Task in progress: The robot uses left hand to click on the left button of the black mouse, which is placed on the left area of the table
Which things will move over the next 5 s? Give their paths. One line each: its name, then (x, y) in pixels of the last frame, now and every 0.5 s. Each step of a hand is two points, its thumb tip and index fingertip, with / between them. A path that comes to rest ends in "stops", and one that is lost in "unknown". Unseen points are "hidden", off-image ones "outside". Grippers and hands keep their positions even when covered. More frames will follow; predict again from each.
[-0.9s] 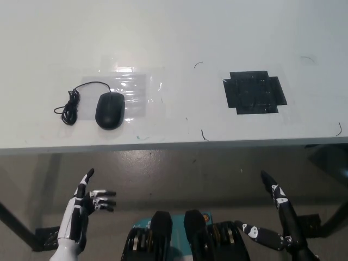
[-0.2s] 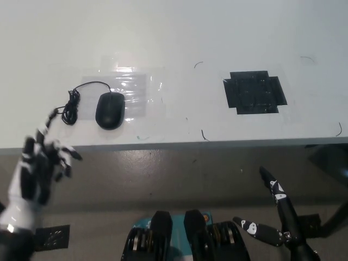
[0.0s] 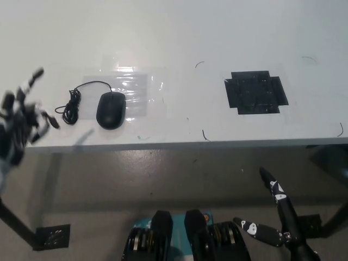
left robot hand: (10, 94)/(41, 71) (59, 1)/(90, 4) (109, 42)/(104, 66) (80, 22)/(63, 57) (117, 36)/(92, 54) (107, 61)/(81, 80) (118, 68)/(92, 85) (125, 74)/(99, 89) (126, 79)/(100, 94) (129, 84)/(102, 98) (129, 83)/(102, 98)

